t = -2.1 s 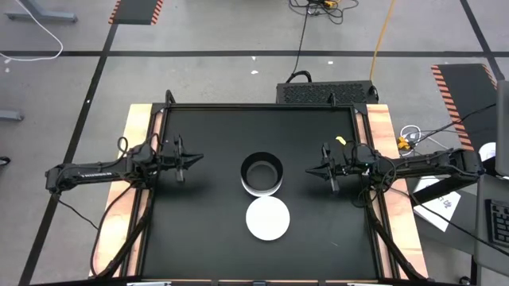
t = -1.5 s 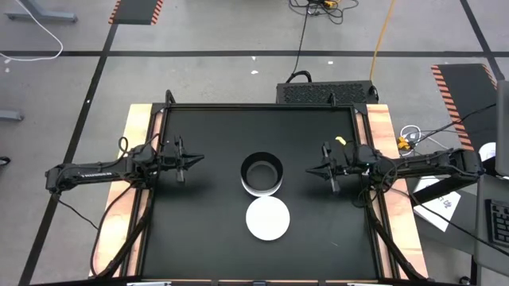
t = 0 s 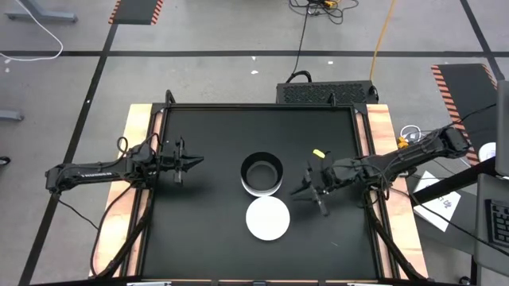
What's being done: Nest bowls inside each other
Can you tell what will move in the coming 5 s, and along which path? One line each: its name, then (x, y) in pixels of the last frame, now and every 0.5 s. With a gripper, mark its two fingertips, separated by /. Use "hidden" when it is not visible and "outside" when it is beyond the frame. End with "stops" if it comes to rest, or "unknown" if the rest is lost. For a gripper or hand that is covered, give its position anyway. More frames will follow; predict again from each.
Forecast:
white bowl: (268, 218) (268, 218) (268, 218) (268, 218) (269, 218) (270, 218) (272, 218) (279, 224) (282, 224) (285, 213) (296, 203)
right gripper: (290, 193)/(293, 199) (289, 191)/(292, 202) (288, 190)/(291, 205) (281, 193)/(287, 207) (279, 194)/(286, 208) (278, 195)/(285, 209) (279, 196)/(285, 207) (282, 202)/(286, 208) (282, 202)/(284, 205) (286, 190)/(287, 192) (298, 180)/(299, 182)

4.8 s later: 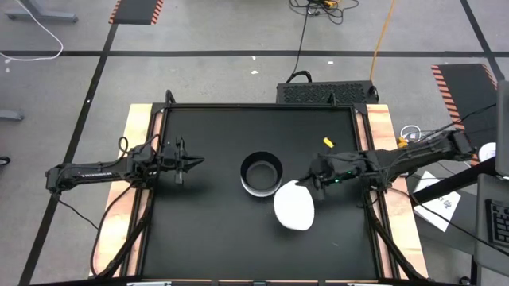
white bowl: (293, 205) (300, 200) (305, 199) (308, 197) (308, 195) (306, 190) (297, 178) (281, 163) (268, 155) (259, 153) (261, 161)
right gripper: (295, 182)/(296, 184) (303, 177)/(304, 180) (308, 178)/(309, 180) (312, 176)/(313, 178) (315, 174)/(315, 177) (315, 169)/(315, 172) (307, 157)/(307, 159) (286, 141)/(286, 143) (272, 133)/(272, 136) (261, 132)/(261, 135) (262, 140)/(263, 143)

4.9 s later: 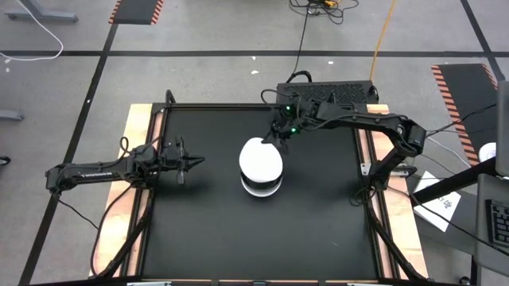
white bowl: (261, 160) (263, 163) (269, 164) (278, 168) (283, 166) (283, 167) (281, 170) (277, 173) stops
white bowl with black interior: (262, 174) (262, 174) (264, 174) (275, 174) (279, 173) (279, 173) (278, 175) (275, 177) stops
right gripper: (262, 140)/(262, 142) (264, 143)/(265, 145) (270, 144)/(271, 146) (279, 147)/(281, 149) (284, 146)/(285, 149) (285, 146)/(286, 149) (282, 149)/(287, 155) (279, 151)/(285, 161) (278, 152)/(284, 161) (275, 152)/(282, 160) (299, 150)/(302, 155)

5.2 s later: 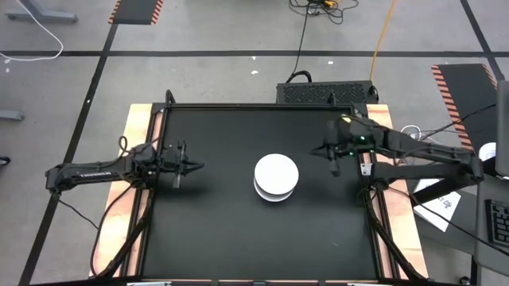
right gripper: (310, 151)/(311, 154) (313, 157)/(313, 159) stops

